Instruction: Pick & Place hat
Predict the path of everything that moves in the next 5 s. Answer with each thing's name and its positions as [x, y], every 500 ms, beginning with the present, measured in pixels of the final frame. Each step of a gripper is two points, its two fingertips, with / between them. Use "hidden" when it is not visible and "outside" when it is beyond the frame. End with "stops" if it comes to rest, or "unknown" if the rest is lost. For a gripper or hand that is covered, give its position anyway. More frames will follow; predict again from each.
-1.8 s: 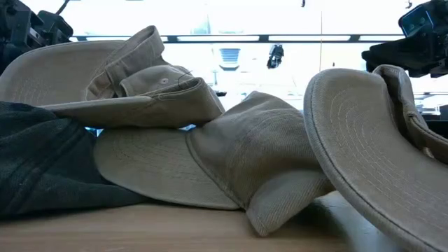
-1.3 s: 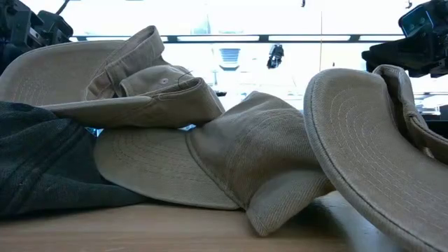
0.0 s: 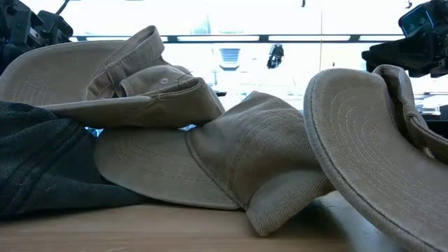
tan baseball cap: [395, 160] [395, 160] [395, 160] [395, 160] [395, 160] [395, 160] [395, 160] [392, 125] [382, 39] [341, 78] [300, 117]
robot's right gripper: [369, 52]/[363, 56] [358, 57]/[355, 63] [347, 62]/[346, 69] [350, 4]/[347, 12] outside outside/[381, 14] [390, 14]/[347, 59] [383, 88]/[350, 110] [339, 20]/[339, 21] outside [281, 78]/[281, 78]

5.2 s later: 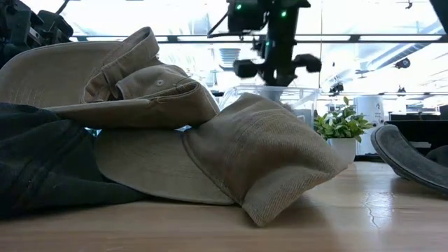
tan baseball cap: [110, 83] [110, 83] [110, 83] [110, 83] [110, 83] [110, 83] [110, 83] [118, 82] [133, 64] [171, 24] [199, 6]
tan baseball cap: [224, 158] [224, 158] [224, 158] [224, 158] [224, 158] [225, 158] [227, 158] [260, 160] [270, 160] stops
dark grey baseball cap: [38, 161] [38, 161] [38, 161] [38, 161] [38, 161] [38, 161] [38, 161] [50, 162] [57, 162] stops
robot's left gripper: [115, 63]/[108, 53] [115, 63]/[108, 53] [114, 35]/[106, 14] outside [55, 63]/[49, 44] [36, 85]/[24, 69] [30, 28]/[15, 4] [54, 54]/[39, 34] [83, 56]/[82, 55] outside [176, 4]/[176, 4]
robot's right gripper: [272, 100]/[274, 100] [268, 87]/[277, 86] [264, 49]/[275, 52] [262, 53]/[274, 56] [265, 55]/[276, 58] [265, 56]/[277, 59] [266, 56]/[277, 59] [266, 56]/[276, 59] [265, 55]/[275, 59] [265, 34]/[277, 41] [236, 15]/[249, 25]

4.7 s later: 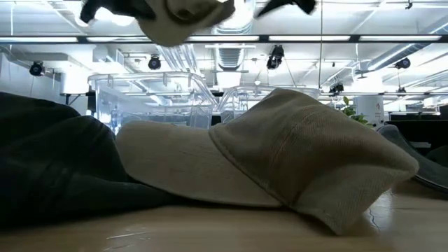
tan baseball cap: [186, 8] [209, 4] [212, 10] [225, 7] [247, 46] [267, 87] [276, 120] [272, 125] hidden hidden hidden
tan baseball cap: [270, 160] [270, 160] [270, 160] [270, 160] [270, 160] [270, 160] [270, 160] [270, 160] [270, 160] [265, 160] [253, 161]
dark grey baseball cap: [57, 162] [57, 162] [57, 162] [57, 162] [57, 162] [57, 162] [57, 162] [57, 162] [57, 162] [52, 162] [39, 162]
robot's left gripper: [153, 9]/[154, 9] [180, 8]/[181, 7] [181, 15]/[182, 15] [199, 10]/[199, 9] [205, 24]/[214, 15] [171, 21]/[179, 4] [160, 14]/outside [113, 26]/outside [20, 47]/outside outside outside
robot's right gripper: [242, 7]/[254, 18] [236, 12]/[248, 23] [237, 5]/[248, 18] [238, 17]/[249, 28] [268, 48]/[268, 48] [287, 94]/[287, 94] [290, 114]/[298, 115] [257, 63]/[267, 68] [265, 14]/[268, 27] [287, 70]/[292, 83] [254, 113]/[262, 127]

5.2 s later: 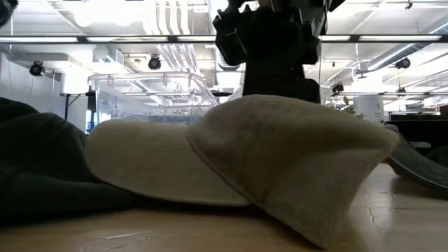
tan baseball cap: [248, 161] [261, 162] [280, 161] [272, 158] [265, 156] [262, 134] [238, 151] [218, 151] [197, 151] stops
dark grey baseball cap: [34, 162] [43, 164] [57, 165] [58, 166] [59, 161] [143, 41] [150, 14] [147, 62] [143, 109] [151, 110] [154, 111]
robot's left gripper: outside outside outside outside [6, 70]/[6, 67] outside outside [138, 52]/[138, 52] [149, 63]/[157, 57] [153, 1]/outside [151, 0]/outside
robot's right gripper: [245, 114]/[253, 128] [242, 108]/[250, 122] [237, 110]/[246, 123] [221, 106]/[230, 120] [222, 100]/[231, 114] [262, 73]/[267, 81] [304, 88]/[310, 92] [343, 80]/[349, 84] [407, 83]/[390, 94] [408, 126]/[375, 129] [434, 153]/[407, 156]

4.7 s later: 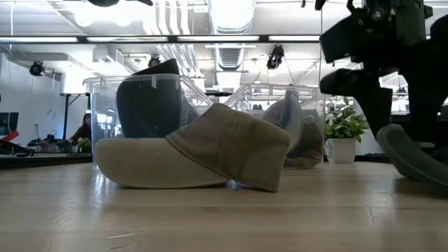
tan baseball cap: [197, 151] [197, 151] [197, 151] [197, 151] [197, 151] [197, 151] [197, 151] [194, 153] [194, 153] [194, 153] [183, 154]
dark grey baseball cap: [154, 111] [154, 111] [154, 111] [154, 111] [154, 111] [154, 111] [154, 111] [156, 115] [156, 115] [156, 115] [159, 119]
dark grey baseball cap: [435, 161] [442, 165] [444, 148] [350, 55] [291, 53] [232, 51] [224, 64] [242, 89] [239, 87] [238, 87] [244, 104]
robot's left gripper: outside [153, 4]/outside [153, 5]/outside [158, 2]/outside outside [182, 19]/[189, 3] [177, 21]/[177, 20] [160, 1]/[160, 1] [182, 31]/[187, 22] [189, 38]/[193, 25] [190, 57]/[193, 47]
robot's right gripper: [417, 139]/[383, 141] [434, 162]/[422, 163] outside [305, 39]/[305, 39] [240, 37]/[240, 38] [222, 24]/[222, 24] [219, 18]/[221, 23] [241, 16]/[248, 28] [254, 50]/[261, 61] [250, 46]/[257, 59] [250, 47]/[256, 59]

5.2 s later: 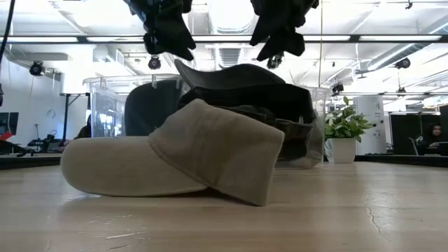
tan baseball cap: [178, 154] [178, 154] [175, 155] [177, 155] [154, 153] [148, 153] [148, 153] [147, 153] [156, 153] [169, 154] [169, 154]
dark grey baseball cap: [160, 121] [158, 125] [158, 126] [149, 126] [147, 126] [141, 124] [144, 124] [134, 126] [135, 127] [148, 127] [148, 127]
dark grey baseball cap: [246, 111] [246, 112] [245, 115] [239, 114] [217, 74] [178, 44] [161, 40] [134, 82] [125, 115] [140, 116] [140, 116]
clear plastic bin: [147, 123] [147, 123] [147, 123] [144, 124] [143, 125] [143, 125] [143, 125] [136, 123] [140, 123] [155, 123] [155, 123]
robot's left gripper: [191, 50]/[194, 40] [193, 68]/[195, 56] [193, 68]/[194, 55] [191, 68]/[191, 67] [183, 23]/[183, 23] outside outside [136, 16]/[136, 16] [131, 82]/[131, 81] [145, 59]/[150, 56] outside
robot's right gripper: [252, 46]/[258, 59] [258, 70]/[264, 82] [250, 78]/[254, 85] [244, 69]/[247, 75] [251, 39]/[254, 45] [269, 34]/[272, 39] [264, 52]/[267, 56] [263, 57]/[266, 60] [261, 54]/[264, 60] [264, 43]/[267, 58] [261, 66]/[265, 90]

